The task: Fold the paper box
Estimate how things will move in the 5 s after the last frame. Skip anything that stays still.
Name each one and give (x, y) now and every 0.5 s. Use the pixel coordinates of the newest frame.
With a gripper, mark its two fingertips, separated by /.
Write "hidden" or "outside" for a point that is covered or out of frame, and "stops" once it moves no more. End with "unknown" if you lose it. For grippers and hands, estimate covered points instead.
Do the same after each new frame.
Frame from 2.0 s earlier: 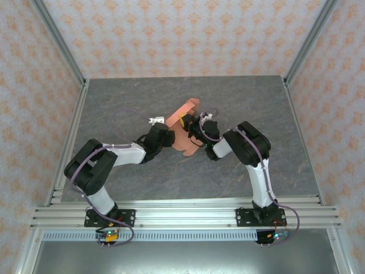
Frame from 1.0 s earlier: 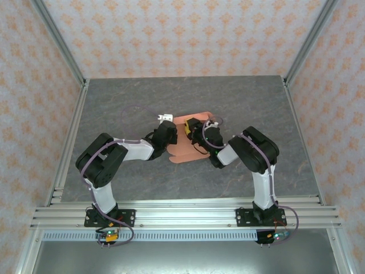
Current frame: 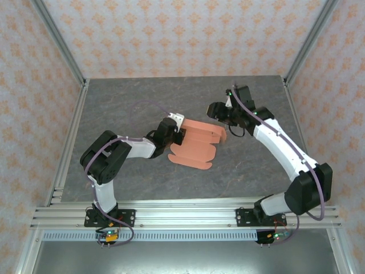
salmon-pink paper box: (197, 143) (197, 143) (197, 144) (195, 144) (193, 144) (193, 151) (194, 159) (189, 162) (188, 162) (193, 163) (193, 163)
robot's left gripper: (180, 128)/(183, 129) (182, 130)/(186, 131) (180, 131)/(187, 134) (174, 127)/(183, 130) (182, 126)/(186, 127) (185, 132)/(186, 132) (194, 140)/(196, 141) (189, 141)/(194, 145) (190, 138)/(192, 140) stops
robot's right gripper: (210, 112)/(220, 115) (203, 124)/(212, 124) (200, 126)/(208, 125) (199, 126)/(207, 126) (199, 127)/(206, 126) (198, 131)/(207, 130) (201, 133)/(210, 133) (200, 136)/(208, 137) (199, 140)/(206, 140) stops

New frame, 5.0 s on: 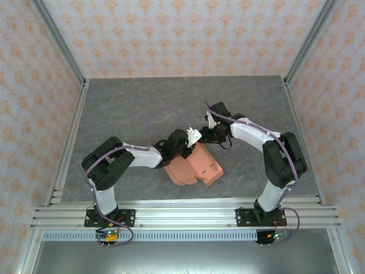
salmon-pink paper box: (193, 163) (189, 164) (177, 156) (182, 155) (183, 155) (183, 155) (183, 155) (183, 155) (180, 154) (180, 143) (180, 129)
robot's left gripper: (191, 139)/(193, 141) (189, 139)/(193, 143) (185, 132)/(190, 137) (186, 134)/(190, 138) (182, 137)/(186, 142) (160, 128)/(171, 132) (143, 127)/(159, 126) (142, 127)/(158, 126) (142, 128)/(158, 127) (137, 127)/(156, 124) (143, 132)/(160, 129)
robot's right gripper: (200, 140)/(208, 141) (200, 143)/(208, 143) (201, 145)/(209, 145) (203, 138)/(212, 139) (206, 134)/(216, 136) (201, 122)/(214, 126) (189, 127)/(203, 131) (188, 132)/(199, 135) (189, 132)/(198, 134) (188, 131)/(195, 132) (200, 111)/(205, 114)

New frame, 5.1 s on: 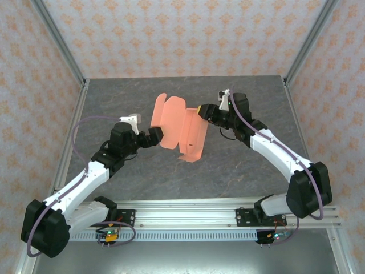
salmon-pink paper box: (180, 127) (177, 129) (175, 130) (177, 133) (178, 136) (178, 138) (178, 138) (178, 135) (176, 134) (173, 131) (174, 128)
robot's left gripper: (144, 133)/(161, 130) (157, 132)/(161, 131) (157, 130)/(157, 131) (159, 133)/(160, 133) (162, 135)/(162, 135) (162, 137)/(162, 137) (161, 137)/(161, 137) (160, 135)/(161, 135) (159, 134)/(160, 134) (155, 132)/(156, 132) (160, 130)/(160, 130)
robot's right gripper: (199, 110)/(204, 112) (196, 113)/(201, 115) (191, 115)/(201, 119) (191, 114)/(200, 120) (188, 119)/(195, 124) (187, 124)/(192, 127) (186, 124)/(194, 127) (193, 117)/(201, 122) (195, 120)/(199, 123) (195, 120)/(204, 125) (195, 133)/(204, 138)

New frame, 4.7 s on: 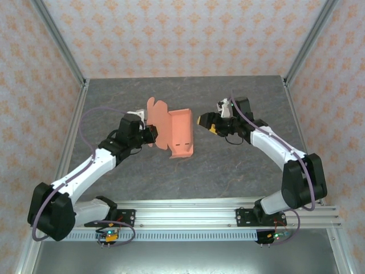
salmon-pink paper box: (171, 128) (176, 128) (180, 128) (183, 130) (186, 138) (192, 149) (198, 157) (198, 158) (197, 159) (199, 162) (203, 164)
robot's left gripper: (156, 130)/(156, 130) (162, 130)/(162, 129) (164, 131)/(165, 131) (155, 137)/(170, 131) (138, 130)/(156, 127) (152, 131)/(168, 138) (163, 138)/(176, 153) (149, 131)/(165, 140) (143, 130)/(159, 136) (146, 131)/(161, 137) (168, 141)/(178, 155)
robot's right gripper: (198, 123)/(207, 128) (193, 132)/(203, 137) (194, 131)/(200, 133) (199, 131)/(205, 132) (199, 133)/(206, 130) (204, 142)/(207, 134) (206, 146)/(210, 131) (188, 142)/(197, 126) (181, 141)/(187, 130) (184, 143)/(186, 137) (190, 147)/(190, 139)

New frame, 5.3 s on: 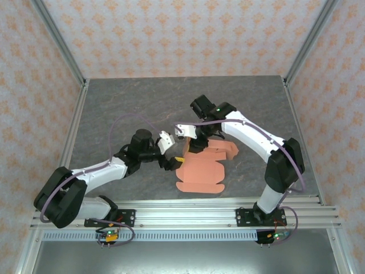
salmon-pink paper box: (205, 164) (202, 167) (201, 167) (201, 163) (198, 151) (196, 147) (195, 146) (193, 146) (192, 147) (191, 144) (190, 141)
robot's left gripper: (178, 144)/(185, 159) (182, 147)/(187, 160) (185, 152)/(187, 159) (184, 147)/(187, 153) (174, 142)/(179, 146) (174, 140)/(178, 144) (173, 138)/(177, 142) (173, 138)/(177, 143) (170, 139)/(174, 144) (169, 137)/(173, 142) (168, 136)/(173, 141)
robot's right gripper: (189, 150)/(189, 142) (187, 153)/(186, 146) (187, 156)/(185, 147) (193, 148)/(195, 133) (234, 119)/(245, 118) (221, 127)/(228, 123) (210, 137)/(213, 131) (208, 142)/(209, 136) (207, 144)/(207, 138) (197, 138)/(200, 132) (201, 124)/(205, 121)

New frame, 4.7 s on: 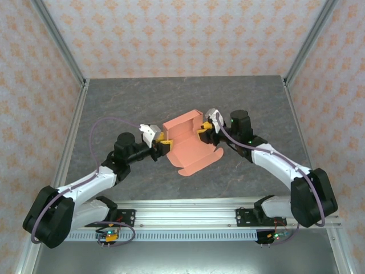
salmon-pink paper box: (190, 142) (190, 141) (186, 143) (186, 148) (186, 151) (186, 149) (186, 148) (185, 147) (184, 145) (182, 144) (180, 141)
robot's left gripper: (168, 136)/(173, 141) (168, 136)/(173, 141) (162, 136)/(168, 141) (162, 138)/(167, 144) (164, 140)/(169, 147) (164, 139)/(169, 145) (163, 139)/(168, 145) (162, 138)/(167, 143) (159, 137)/(165, 142) stops
robot's right gripper: (198, 132)/(202, 126) (201, 124)/(206, 120) (201, 130)/(206, 123) (210, 125)/(217, 115) (198, 138)/(200, 129) (192, 130)/(196, 126) (191, 121)/(194, 119) (190, 119)/(197, 117) (184, 128)/(192, 122) (185, 127)/(191, 124) (183, 122)/(188, 120)

